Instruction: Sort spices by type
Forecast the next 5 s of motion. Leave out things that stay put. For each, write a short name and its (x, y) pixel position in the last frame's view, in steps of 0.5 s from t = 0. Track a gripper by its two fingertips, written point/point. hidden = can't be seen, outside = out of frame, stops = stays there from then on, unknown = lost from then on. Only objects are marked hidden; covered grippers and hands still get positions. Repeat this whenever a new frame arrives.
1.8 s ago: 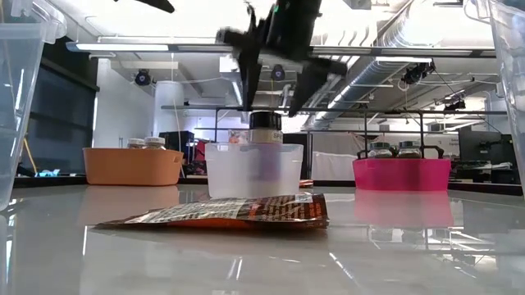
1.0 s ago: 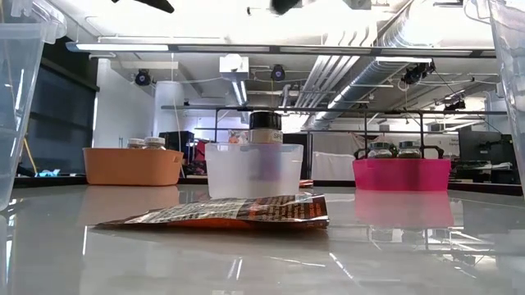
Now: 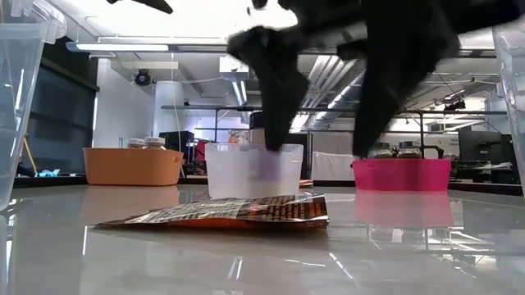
orange foil spice packet: (218, 213) (197, 212) (179, 211) (175, 205) (172, 202) (168, 206) (163, 209) (162, 210) (162, 210) (189, 206) (315, 210)
robot's left gripper: (175, 7)/outside (175, 7)/outside (175, 8)/outside (175, 8)/outside (176, 4)/outside outside outside outside outside outside outside
robot's right gripper: (345, 153)/(272, 149) (333, 202)/(266, 183) (267, 202)/(243, 190) (228, 205)/(220, 199) (226, 184)/(225, 184) outside outside/(177, 5) (140, 35)/(159, 75) (145, 153)/(145, 153) (160, 206)/(160, 206) (332, 209)/(332, 209)

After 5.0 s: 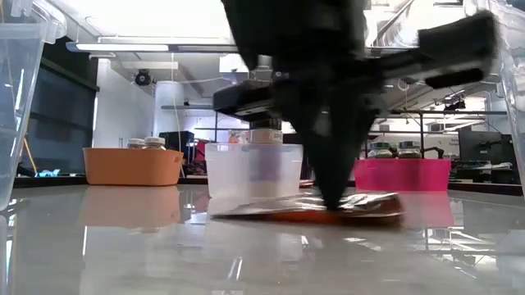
orange foil spice packet: (315, 210) (319, 209) (322, 208) (322, 208) (322, 208) (317, 208) (291, 86) (275, 13) hidden (230, 16) (231, 22)
robot's left gripper: outside outside outside outside outside outside outside outside outside (184, 1)/outside (196, 12)/outside
robot's right gripper: (332, 209)/(332, 209) (249, 88)/(249, 88) (322, 135)/(309, 147) (352, 142)/(344, 149) (279, 143)/(297, 161) (284, 212)/(296, 210) (309, 218)/(310, 217) outside outside (211, 13)/(212, 14) (217, 24)/(218, 24)

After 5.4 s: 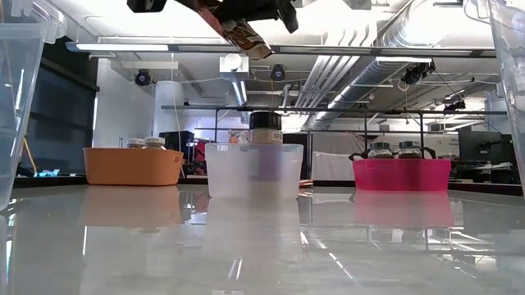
orange foil spice packet: (231, 28) (218, 21) (191, 12) (190, 2) hidden (205, 2) (124, 81) (42, 161) (10, 193) stops
robot's left gripper: (205, 7)/outside (197, 11)/(197, 11) outside outside outside outside outside outside (63, 95)/(62, 94) (27, 146)/(18, 150) (11, 175)/outside
robot's right gripper: (217, 23)/(218, 25) (211, 10)/(219, 20) outside outside outside outside outside outside outside stops

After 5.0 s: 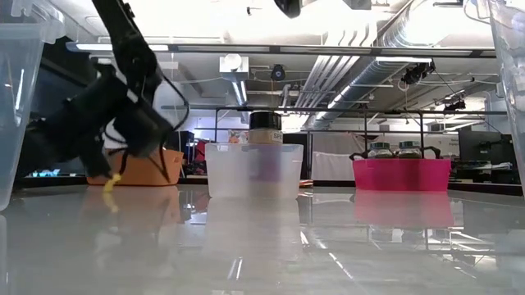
orange foil spice packet: (10, 193) (10, 193) (43, 161) hidden hidden hidden hidden hidden hidden hidden hidden
robot's left gripper: (11, 175)/outside outside (68, 149)/(68, 149) (116, 4)/(116, 4) outside outside outside outside outside outside outside

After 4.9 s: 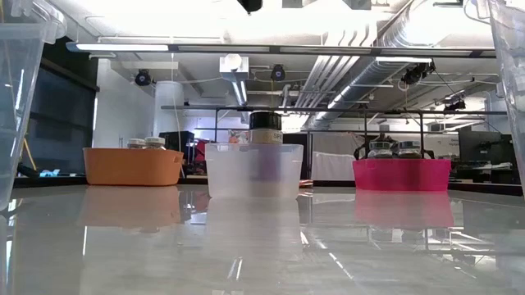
robot's left gripper: outside outside outside outside outside outside outside outside (199, 28)/(201, 11) (218, 22)/(220, 7) (250, 85)/(256, 75)
robot's right gripper: outside outside outside outside outside outside outside (229, 47)/(242, 66) (287, 134)/(302, 141) (282, 127)/(297, 134) (266, 55)/(278, 66)

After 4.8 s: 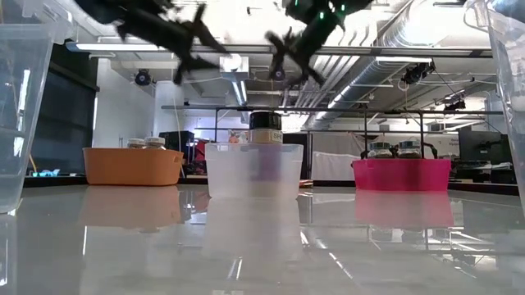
robot's left gripper: (225, 60)/(230, 47) (272, 114)/(279, 107) (276, 165)/(276, 165) (273, 172)/(273, 172) (257, 179)/(257, 179) (273, 164)/(273, 164) (266, 31)/(266, 31) outside outside outside outside
robot's right gripper: (268, 85)/(281, 95) (276, 34)/(288, 44) (278, 36)/(291, 45) (277, 35)/(290, 44) (272, 29)/(285, 40) (281, 38)/(294, 47) (285, 69)/(299, 74) (243, 132)/(256, 139) (273, 165)/(288, 168) (278, 178)/(290, 179) (289, 185)/(300, 184)

